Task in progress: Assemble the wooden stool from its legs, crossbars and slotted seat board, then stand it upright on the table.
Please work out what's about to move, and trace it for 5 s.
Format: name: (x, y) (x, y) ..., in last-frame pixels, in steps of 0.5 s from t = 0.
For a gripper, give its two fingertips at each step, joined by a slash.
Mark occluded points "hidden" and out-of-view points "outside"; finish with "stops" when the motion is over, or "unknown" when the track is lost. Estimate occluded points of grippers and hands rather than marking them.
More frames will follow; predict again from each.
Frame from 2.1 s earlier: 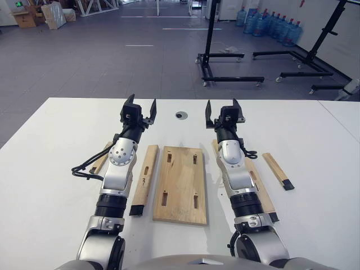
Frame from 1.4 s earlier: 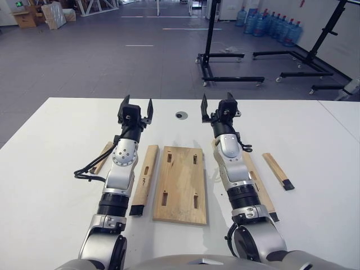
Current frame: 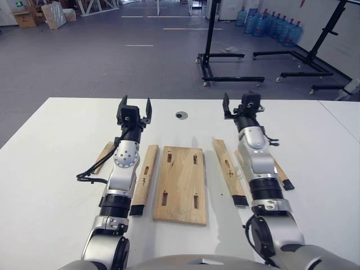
short wooden crossbar: (278, 171) (279, 172) (280, 173) (281, 173) (247, 116) (207, 86) (178, 105) (160, 117) (144, 123) (112, 140) (106, 150)
left gripper: (127, 95)/(148, 97) (122, 102)/(144, 103) (117, 109)/(140, 109) (117, 113)/(139, 113) (119, 107)/(141, 106) (131, 105)/(149, 104) (148, 109)/(159, 107) (158, 111)/(164, 109) (141, 115)/(147, 113) (111, 130)/(116, 129) (105, 141)/(110, 140)
right gripper: (226, 92)/(250, 91) (246, 126)/(265, 125) (267, 160)/(280, 158) (277, 173)/(287, 171) (242, 119)/(253, 116) (204, 93)/(213, 87) (178, 113)/(184, 105) (164, 127)/(168, 117) (185, 115)/(195, 107) (220, 98)/(236, 95) (221, 101)/(237, 100)

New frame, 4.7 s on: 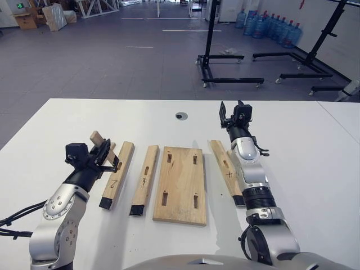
short wooden crossbar: (105, 149) (107, 151) (109, 153) (108, 153) (108, 153) (110, 153) (112, 153) stops
left gripper: (104, 139)/(110, 139) (105, 142)/(111, 141) (109, 145)/(114, 143) (107, 145)/(112, 144) (103, 138)/(111, 137) (99, 125)/(111, 125) (95, 113)/(110, 113) (100, 109)/(117, 110) (113, 112)/(128, 114) (89, 96)/(107, 97) (77, 156)/(98, 158)
right gripper: (222, 101)/(238, 100) (219, 102)/(236, 101) (218, 101)/(234, 100) (217, 101)/(234, 100) (217, 101)/(233, 100) (216, 101)/(232, 100) (215, 101)/(231, 100) (214, 100)/(230, 98) (213, 98)/(228, 96) (214, 96)/(230, 94) (219, 104)/(235, 103)

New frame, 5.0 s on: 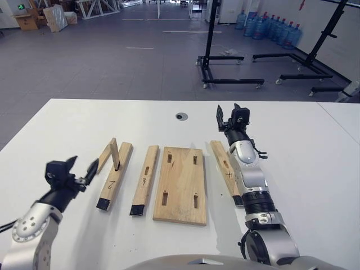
short wooden crossbar: (115, 154) (112, 153) (110, 152) (107, 137) (109, 119) (130, 110) (151, 118) (158, 117) (165, 116) (171, 118) (176, 126)
wooden leg marked 2: (115, 176) (116, 173) (116, 169) (116, 152) (125, 133) (164, 127) (182, 136) (188, 128) (194, 121) (199, 119) (204, 127)
left gripper: (77, 156)/(98, 158) (91, 166)/(109, 168) (104, 176)/(119, 177) (107, 162)/(122, 163) (115, 144)/(130, 145) (152, 139)/(166, 143) (166, 150)/(178, 157) (160, 149)/(170, 156) (153, 149)/(161, 154) (148, 148)/(155, 153) (146, 145)/(153, 150)
right gripper: (219, 104)/(235, 103) (215, 104)/(231, 102) (212, 105)/(227, 102) (210, 102)/(226, 100) (205, 100)/(220, 98) (188, 99)/(193, 101) (185, 102)/(179, 101) (188, 105)/(187, 99) (192, 108)/(195, 97) (196, 113)/(200, 99) (203, 120)/(204, 106)

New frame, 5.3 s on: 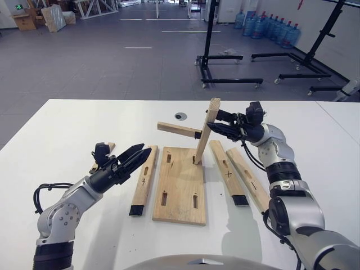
wooden leg marked 1: (251, 182) (251, 182) (251, 182) (251, 182) (251, 182) (251, 182) (252, 183) (253, 184) (238, 134) (224, 83) (198, 110)
left gripper: (144, 144)/(151, 148) (145, 143)/(154, 148) (145, 144)/(154, 149) (133, 145)/(146, 148) (115, 145)/(134, 146) (96, 146)/(121, 143) (96, 147)/(123, 143) (100, 148)/(128, 144) (115, 135)/(138, 137) (129, 122)/(149, 129) (161, 123)/(168, 142)
right gripper: (206, 124)/(206, 111) (202, 127)/(201, 114) (205, 128)/(203, 116) (211, 128)/(214, 119) (218, 130)/(228, 123) (224, 132)/(242, 128) (234, 156)/(252, 151) (244, 184)/(260, 179) (233, 149)/(245, 141) (222, 114)/(230, 102) (199, 133)/(202, 120)

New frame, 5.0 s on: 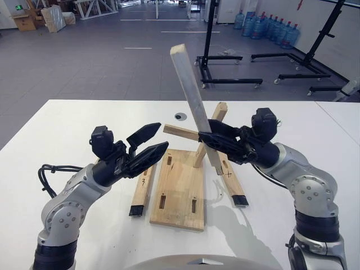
wooden leg marked 1: (198, 110) (168, 144) (165, 146) (164, 150) (164, 152) (163, 151) (156, 145) (146, 137) (137, 130) (141, 132) (151, 139)
left gripper: (161, 123)/(168, 142) (160, 125)/(169, 142) (161, 129)/(169, 144) (166, 133)/(172, 145) (167, 134)/(171, 141) (166, 132)/(170, 139) (160, 127)/(163, 135) (152, 122)/(155, 131) (144, 116)/(147, 127) (149, 119)/(152, 131) (161, 128)/(163, 141)
right gripper: (199, 133)/(202, 120) (173, 163)/(178, 146) (172, 165)/(175, 148) (171, 169)/(173, 153) (170, 170)/(173, 154) (170, 169)/(172, 151) (174, 148)/(178, 127) (180, 121)/(184, 98) (185, 95)/(191, 69) (189, 81)/(194, 55) (187, 86)/(190, 61)

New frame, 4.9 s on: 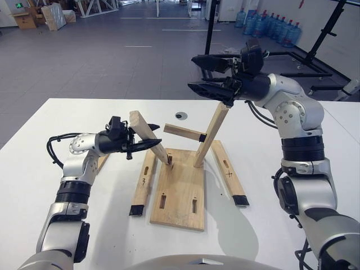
short wooden crossbar: (184, 133) (191, 131) (190, 143) (183, 148) (183, 149) (187, 149) (188, 150) (190, 151) (192, 154) (196, 154) (199, 152)
wooden leg marked 2: (210, 135) (216, 133) (217, 142) (210, 146) (211, 147) (214, 148) (215, 149) (217, 150) (220, 151) (223, 150) (227, 148)
wooden leg marked 1: (151, 138) (154, 142) (152, 151) (147, 153) (152, 150) (160, 151) (161, 151) (163, 152) (165, 152) (168, 151) (172, 149)
slotted wooden seat board: (180, 189) (188, 188) (192, 203) (188, 209) (189, 211) (190, 211) (190, 211) (191, 212) (193, 212) (196, 212) (199, 209)
left gripper: (160, 127)/(162, 140) (164, 132)/(166, 146) (163, 142)/(162, 156) (156, 142)/(156, 155) (161, 140)/(161, 151) (169, 141)/(170, 153) (171, 142)/(172, 154) (173, 143)/(174, 155) (176, 144)/(176, 155) (179, 144)/(178, 154) (183, 141)/(183, 151)
right gripper: (188, 84)/(191, 59) (182, 92)/(185, 66) (211, 67)/(221, 44) (204, 81)/(211, 57) (179, 108)/(186, 77) (168, 130)/(173, 99) (172, 140)/(172, 111) (176, 144)/(172, 117) (179, 148)/(172, 121) (182, 148)/(174, 122) (186, 147)/(176, 122)

